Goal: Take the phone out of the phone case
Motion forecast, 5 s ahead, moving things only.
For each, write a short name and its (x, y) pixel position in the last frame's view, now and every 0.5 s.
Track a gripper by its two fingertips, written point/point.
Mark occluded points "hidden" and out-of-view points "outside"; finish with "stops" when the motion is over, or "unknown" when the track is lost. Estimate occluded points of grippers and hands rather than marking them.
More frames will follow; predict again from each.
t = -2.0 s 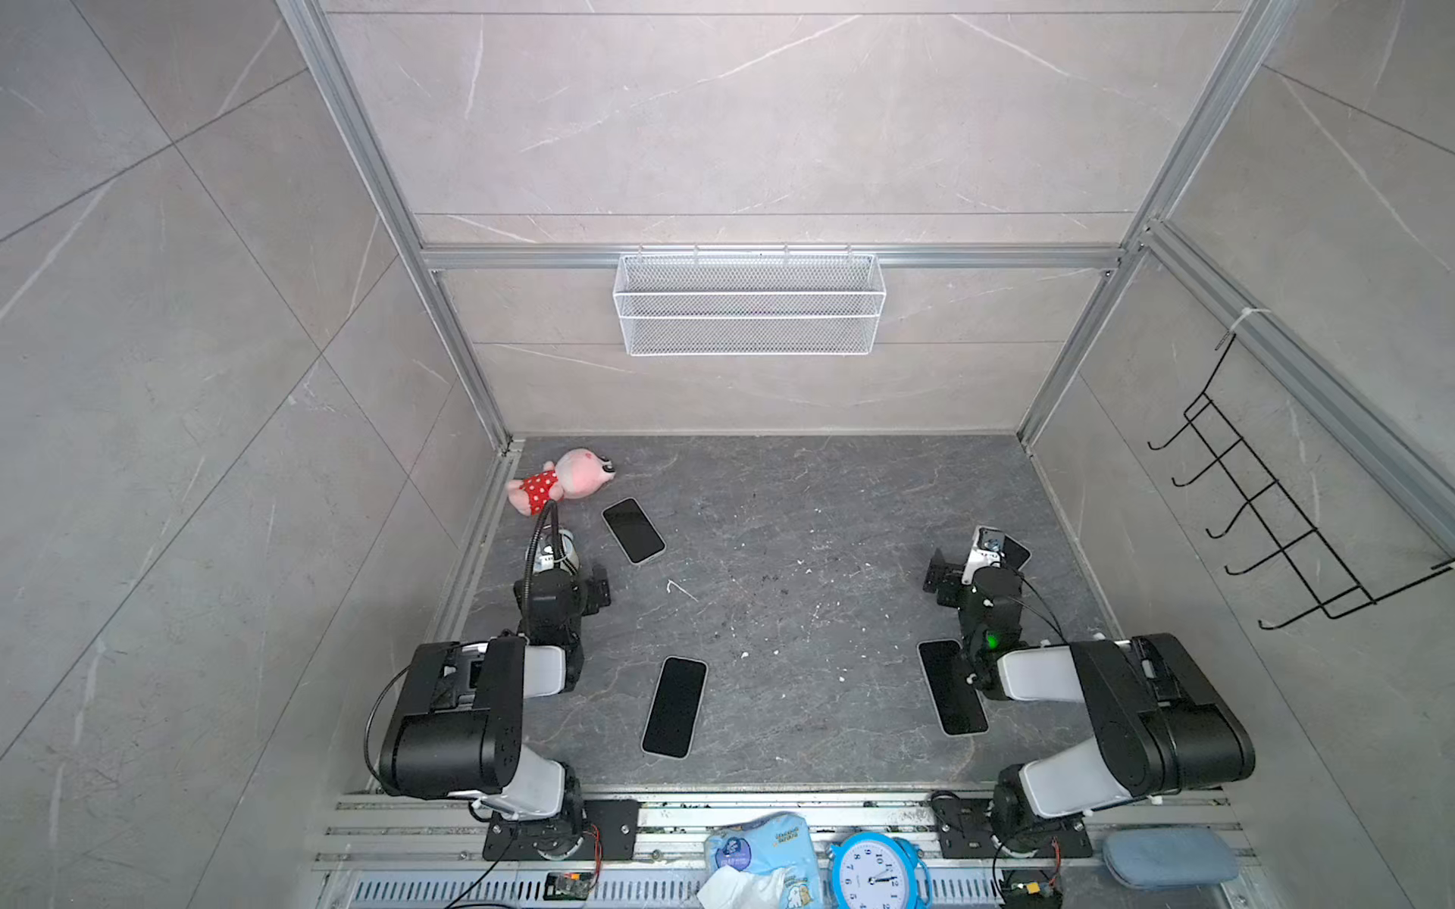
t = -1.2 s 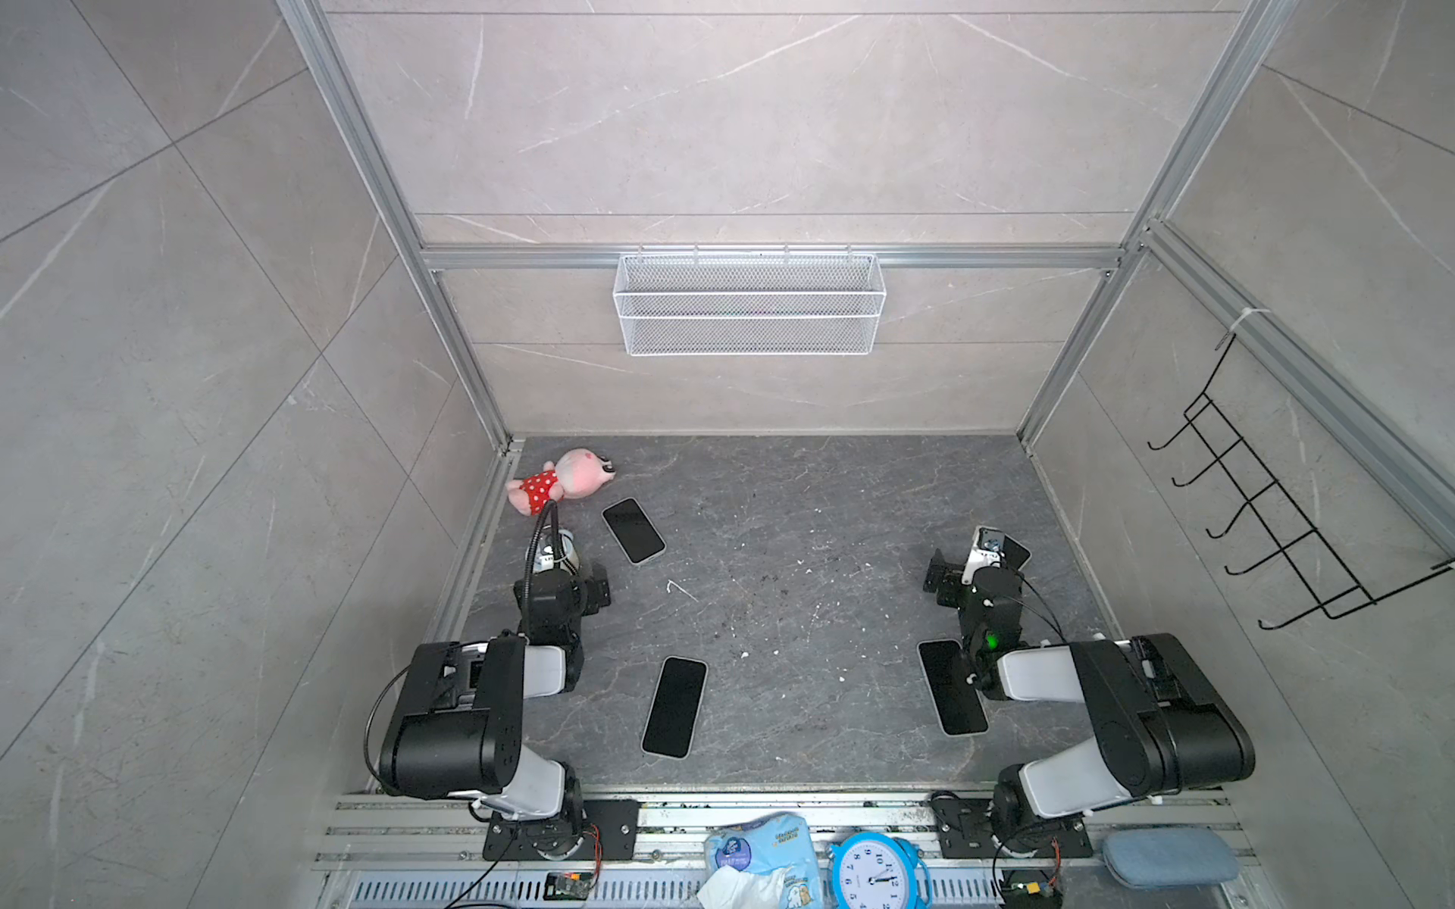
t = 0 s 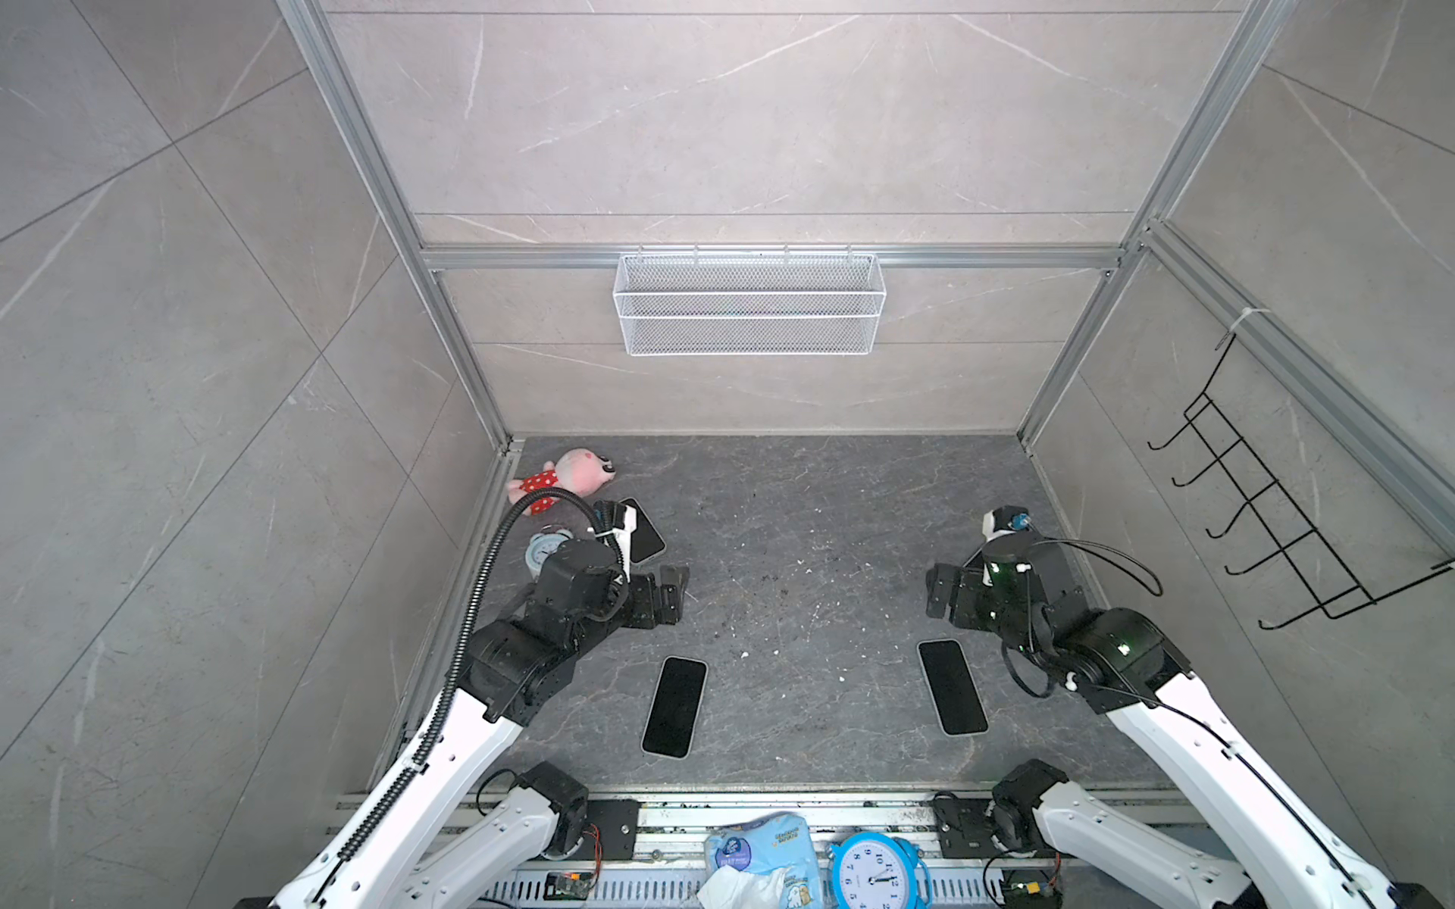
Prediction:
robot's left gripper: (624, 569)/(686, 572) (651, 605)/(712, 618) (666, 615)/(724, 632) (675, 630)/(732, 649) (677, 635)/(734, 655) stops
robot's right gripper: (928, 575)/(997, 583) (932, 647)/(997, 671) (956, 652)/(1018, 689) (953, 661)/(1011, 701) (940, 674)/(992, 717) (925, 669)/(975, 710) (941, 674)/(994, 715) (927, 669)/(978, 709) (918, 674)/(970, 712) (912, 680)/(970, 711) (913, 685)/(972, 711)

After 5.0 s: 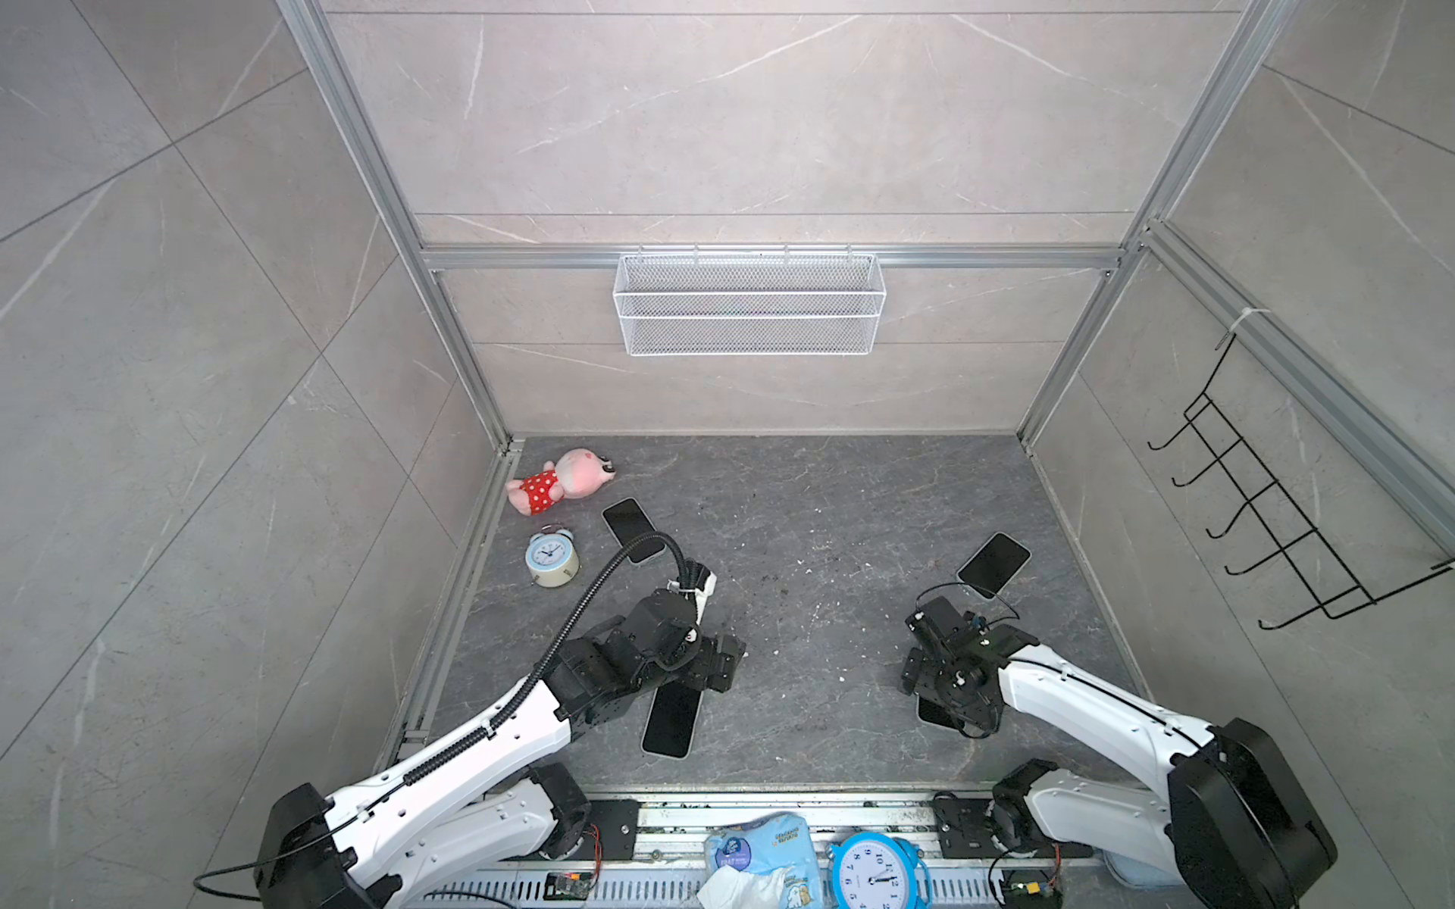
black phone in light-colored case: (948, 684) (945, 681) (938, 677) (932, 677) (908, 672) (865, 660) (840, 661) (830, 663) (817, 649) (802, 634) (791, 612)
robot's left gripper: (686, 629)/(743, 648) (692, 628)/(747, 648) (704, 628)/(759, 646) (728, 627)/(781, 638) (754, 621)/(803, 625) (774, 625)/(816, 623) (793, 629)/(824, 623) (804, 635)/(823, 630) (814, 632)/(820, 630) (810, 619)/(814, 618) (756, 577)/(761, 576)
robot's right gripper: (913, 684)/(973, 711) (906, 679)/(959, 702) (907, 678)/(951, 697) (906, 680)/(950, 697) (885, 681)/(929, 689) (845, 677)/(886, 676) (816, 681)/(855, 672) (811, 685)/(849, 674) (810, 686)/(848, 674) (808, 678)/(846, 666) (815, 646)/(856, 630)

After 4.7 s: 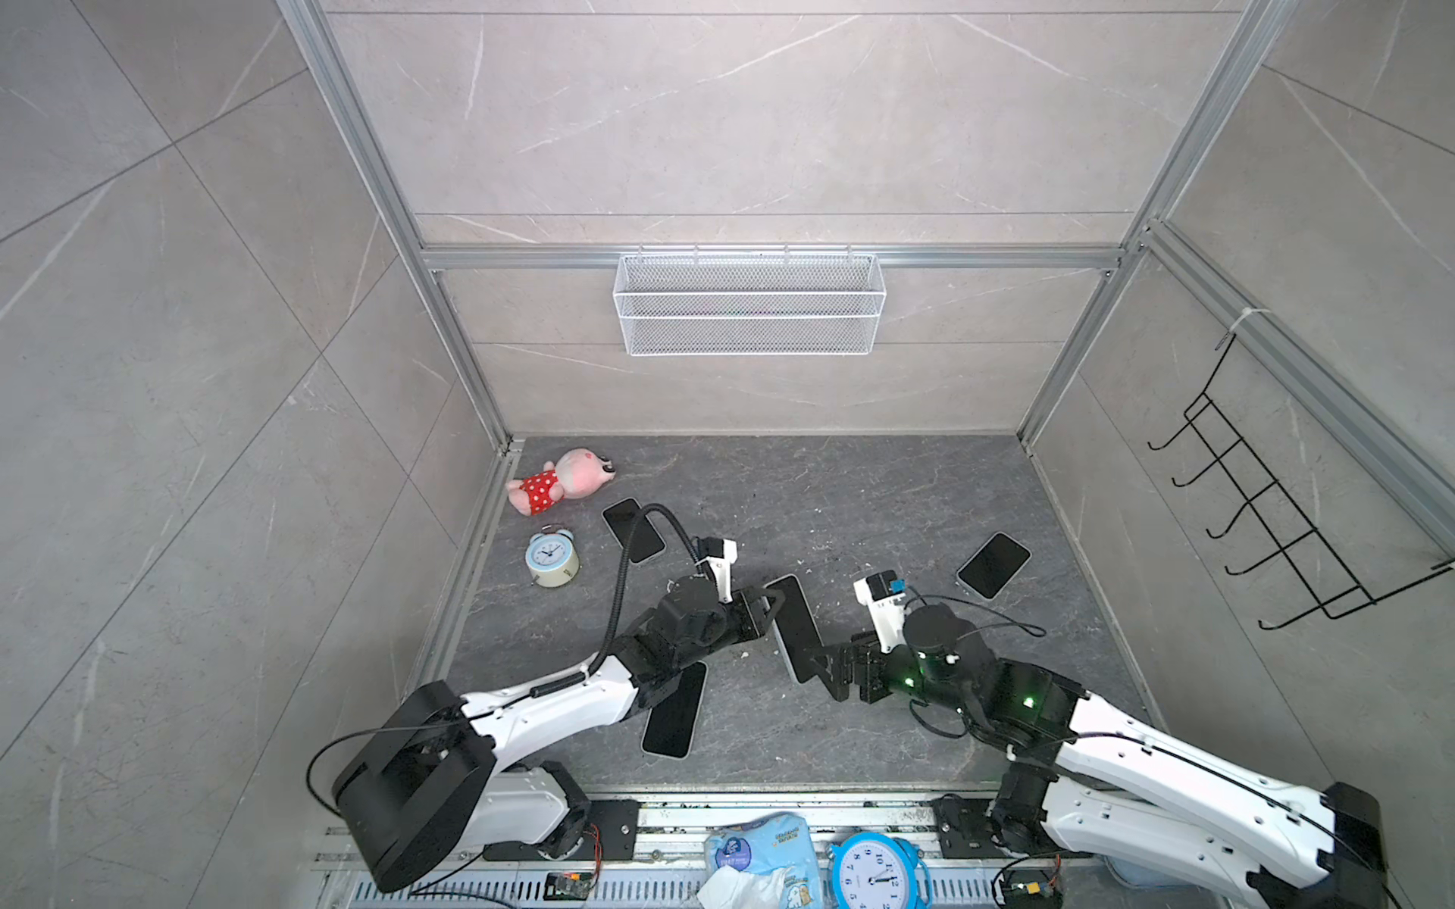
black phone in light-colored case: (796, 627) (786, 599) (776, 571) (771, 553) stops
robot's left gripper: (781, 599)/(785, 597) (744, 564)/(748, 562) (738, 542)/(742, 539) (739, 534)/(740, 531) (734, 534)/(735, 530) stops
robot's right gripper: (805, 656)/(850, 640) (821, 643)/(860, 627) (820, 635)/(848, 624) (805, 621)/(819, 619) (800, 600)/(803, 600) stops

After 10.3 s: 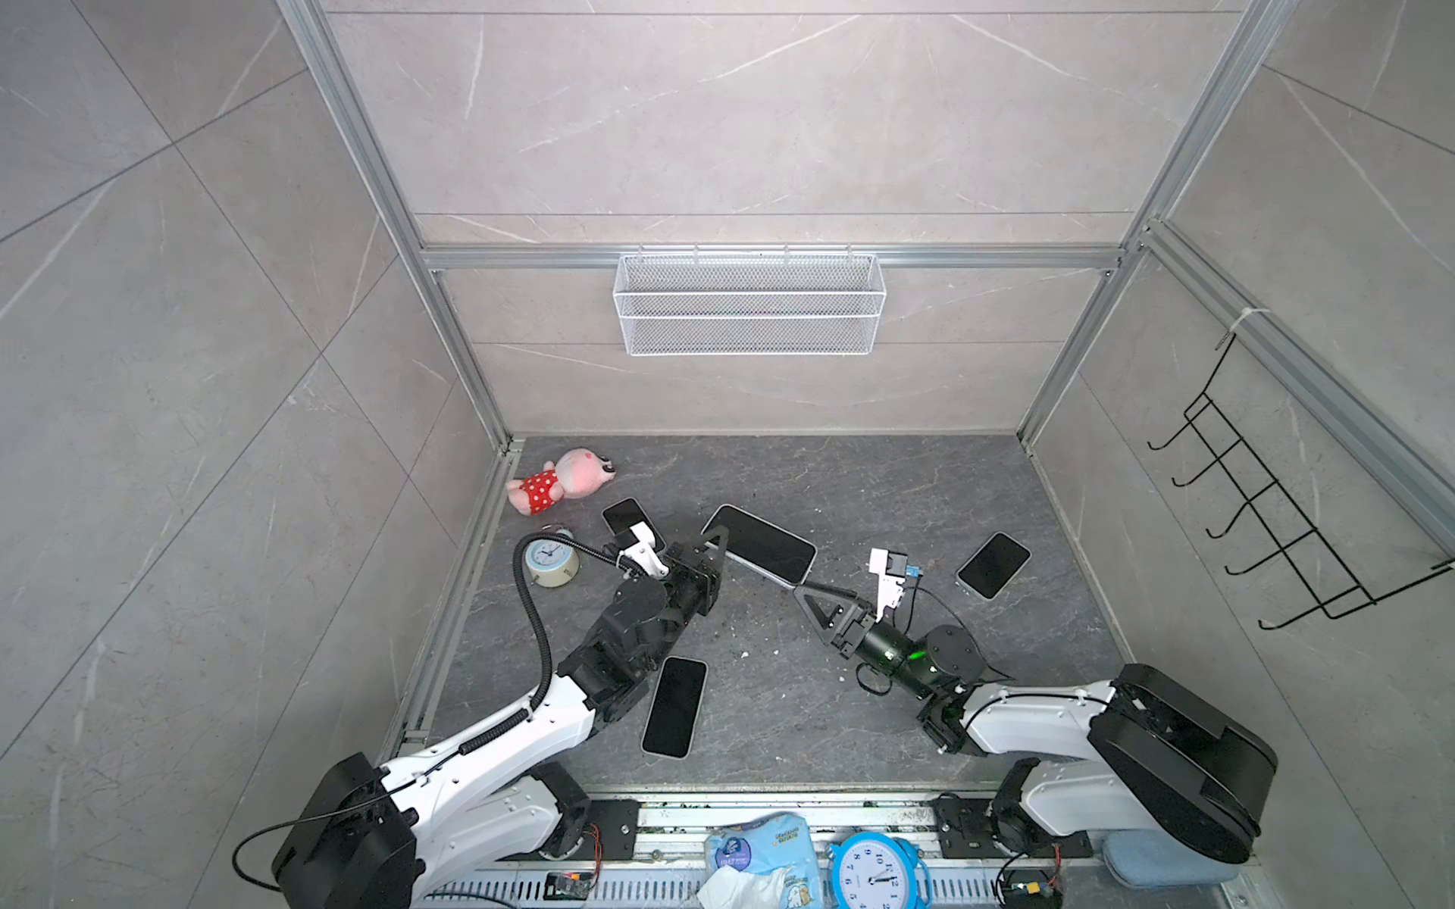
black phone in light-colored case: (759, 548) (750, 543) (745, 545) (746, 545) (743, 536) (763, 537) (776, 549) (782, 541) (787, 534) stops
robot's left gripper: (726, 534)/(727, 529) (721, 533)/(722, 528) (716, 535)/(716, 531) (720, 543)/(720, 538) (703, 525)/(703, 521) (740, 514)/(742, 511) (753, 520)/(754, 517) (757, 509)/(758, 507) (761, 505)/(761, 503) stops
robot's right gripper: (796, 589)/(800, 584) (788, 585)/(792, 582) (775, 585)/(779, 584) (784, 587)/(790, 588) (840, 588)/(848, 599) (849, 567)/(865, 578) (847, 576)/(857, 579) (848, 569)/(850, 571) (835, 562)/(834, 566) (833, 560)/(832, 562) (836, 547)/(835, 549)

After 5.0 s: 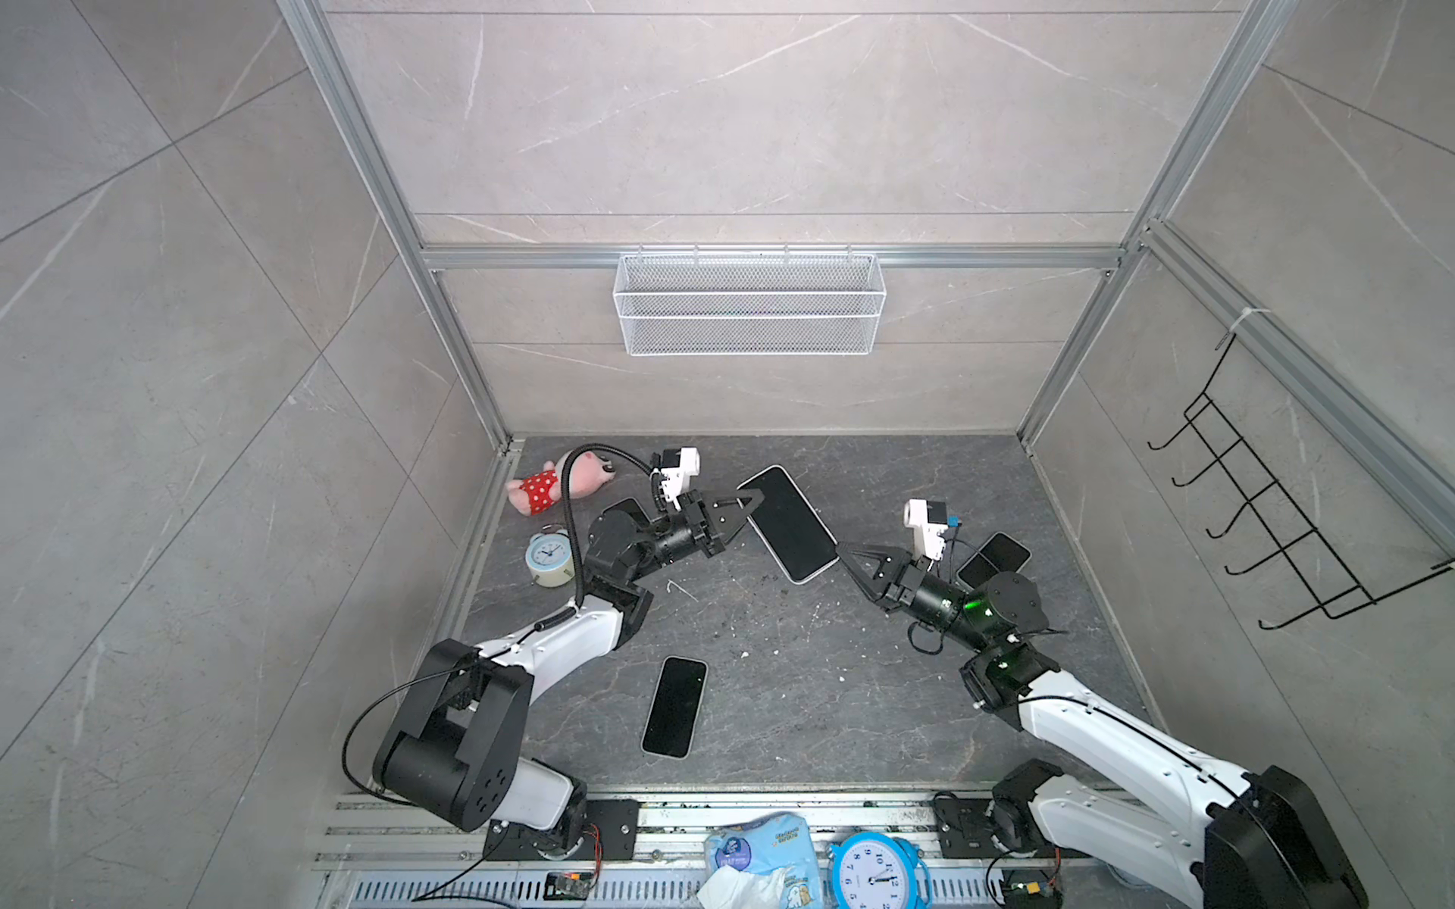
black phone in light-colored case: (789, 525) (785, 479) (790, 457) (795, 447) (794, 444) (793, 443) (793, 440) (801, 431) (830, 440) (795, 456) (794, 462)
robot's left gripper: (764, 499)/(763, 496) (758, 457)/(756, 454) (763, 435)/(761, 433) (765, 428)/(764, 426) (765, 425)/(764, 423) (765, 424)/(764, 422) (765, 424)/(765, 422) (764, 404)/(764, 402) (789, 412)/(787, 410) (758, 438)/(757, 435) (758, 444)/(757, 441)
robot's right gripper: (836, 547)/(835, 549) (838, 489)/(836, 491) (850, 467)/(846, 469) (856, 457)/(851, 460) (854, 456)/(849, 458) (852, 456)/(846, 458) (850, 456)/(845, 459) (853, 431)/(847, 434) (821, 451)/(814, 458) (877, 470)/(857, 487) (868, 468)/(851, 482)

